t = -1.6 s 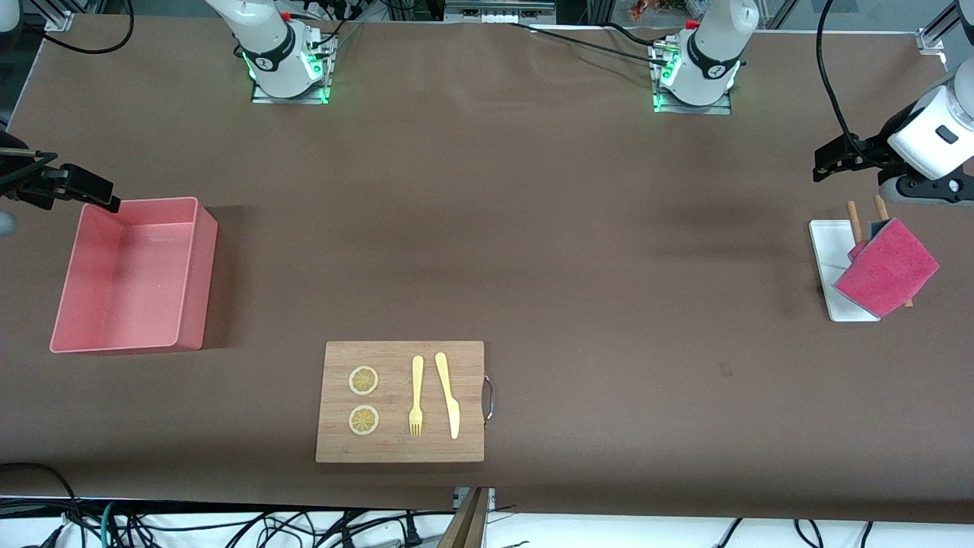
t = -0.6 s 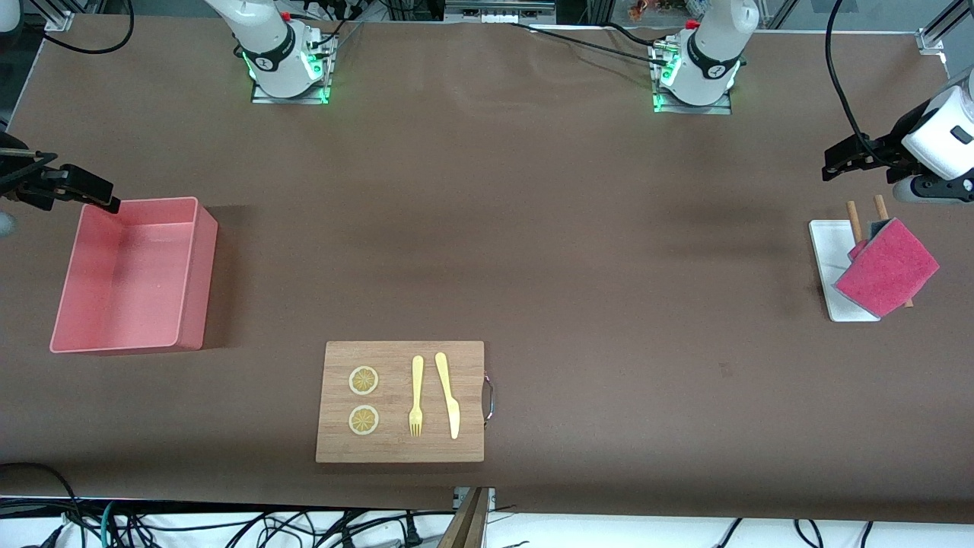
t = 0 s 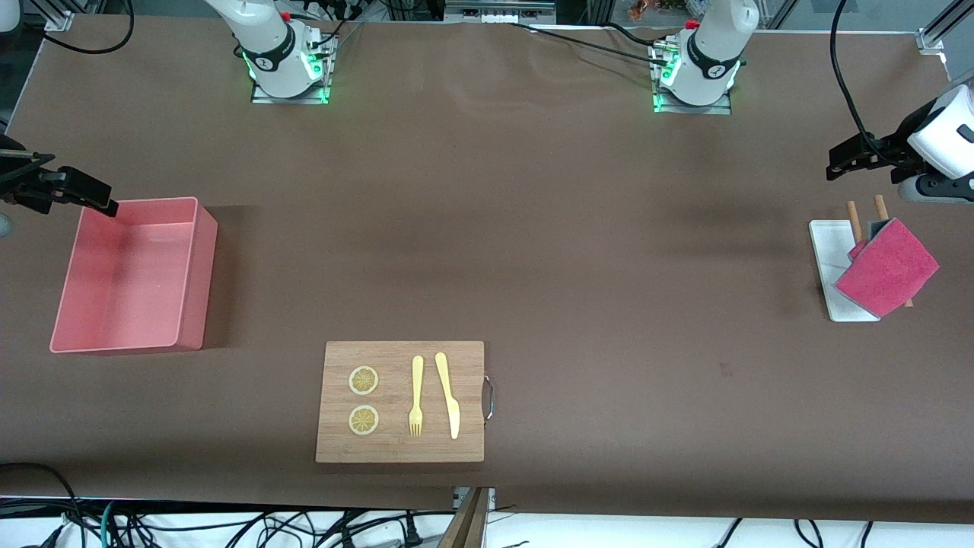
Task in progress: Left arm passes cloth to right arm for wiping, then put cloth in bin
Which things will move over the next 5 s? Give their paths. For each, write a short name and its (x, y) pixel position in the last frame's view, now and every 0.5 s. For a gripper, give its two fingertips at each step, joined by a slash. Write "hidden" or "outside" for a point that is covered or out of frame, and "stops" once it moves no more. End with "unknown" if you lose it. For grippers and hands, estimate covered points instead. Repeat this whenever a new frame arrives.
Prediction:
pink cloth: (886, 268) (886, 268) (886, 268) (886, 268) (886, 268) (886, 268) (886, 269) (887, 272) (823, 277) (687, 264) (551, 238)
robot's left gripper: (830, 174)/(890, 177) (833, 176)/(892, 177) (842, 185)/(900, 186) (889, 231)/(940, 239) (905, 259)/(949, 271) (910, 257)/(951, 266) (909, 264)/(927, 269) (919, 269)/(921, 269) (861, 271)/(863, 271) (696, 256)/(698, 256) (558, 228)/(560, 228)
robot's right gripper: (50, 208)/(112, 211) (50, 208)/(112, 211) (51, 210)/(113, 213) (50, 211)/(112, 214) (50, 211)/(112, 214) (51, 211)/(113, 214) (52, 212)/(113, 215) (51, 212)/(112, 215) (57, 218)/(117, 220) (73, 228)/(131, 230) (108, 238)/(161, 240)

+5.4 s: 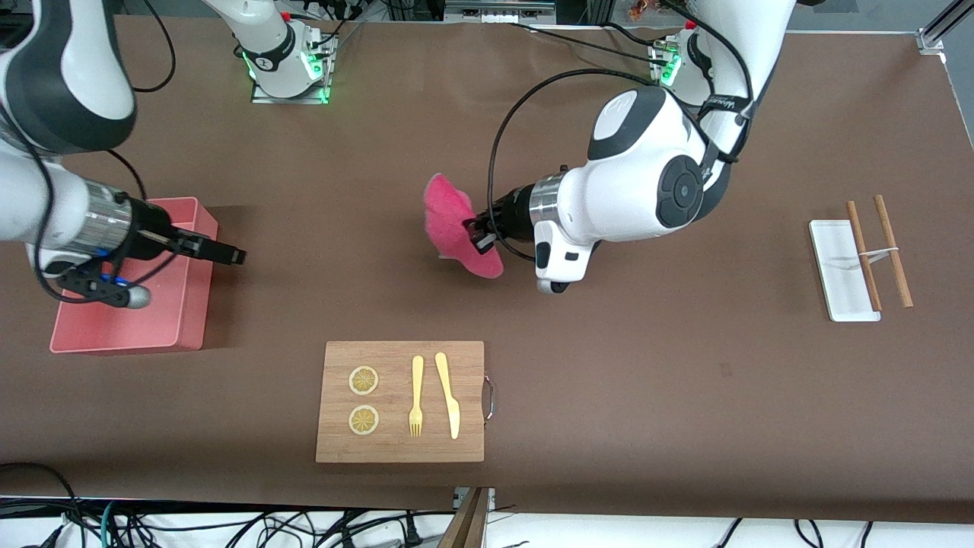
pink cloth: (458, 227) (404, 234) (376, 239) (379, 242) (381, 244) (385, 248) (386, 267) (388, 300) (440, 280) (459, 270) (431, 272)
robot's left gripper: (469, 224)/(470, 222) (400, 231)/(401, 228) (388, 238)/(389, 236) (388, 239)/(389, 236) (388, 239)/(389, 236) (388, 239)/(389, 236) (399, 268)/(409, 236) (463, 299)/(481, 251) (653, 289)/(687, 259) (733, 218)/(788, 204) (772, 181)/(832, 180)
robot's right gripper: (195, 244)/(238, 257) (277, 258)/(310, 281) (313, 255)/(337, 287) (365, 263)/(383, 298) (380, 280)/(382, 284) (381, 281)/(381, 282) (380, 282)/(381, 282) (385, 283)/(386, 283) (439, 260)/(439, 260) (451, 255)/(452, 256) (377, 267)/(377, 267)

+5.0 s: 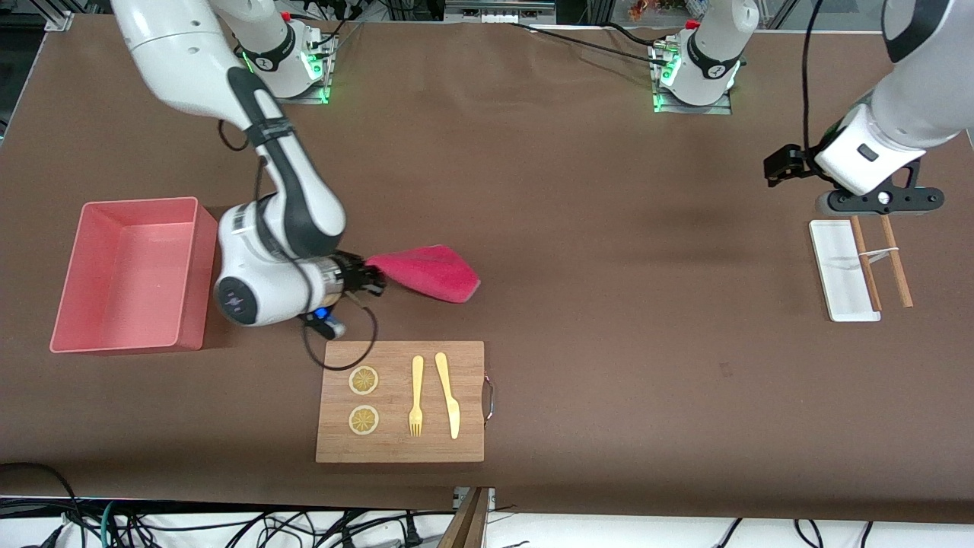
pink cloth: (431, 272) (324, 275) (320, 276) (388, 284) (460, 270) (427, 272) (370, 279) (278, 273) (179, 227) (90, 232) (119, 252)
robot's left gripper: (773, 181)/(833, 180) (789, 188)/(850, 194) (786, 188)/(848, 195) (789, 188)/(850, 195) (789, 189)/(851, 196) (822, 200)/(883, 204) (827, 211)/(887, 214) (817, 218)/(876, 223) (813, 218)/(873, 223) stops
robot's right gripper: (375, 267)/(376, 267) (268, 268)/(269, 268) (282, 270)/(283, 270) (393, 275)/(394, 275) (477, 261)/(477, 261) (429, 272)/(430, 272) (314, 282)/(315, 282) (250, 270)/(251, 270) (137, 205)/(137, 205) (20, 202)/(21, 202) (76, 243)/(76, 243)

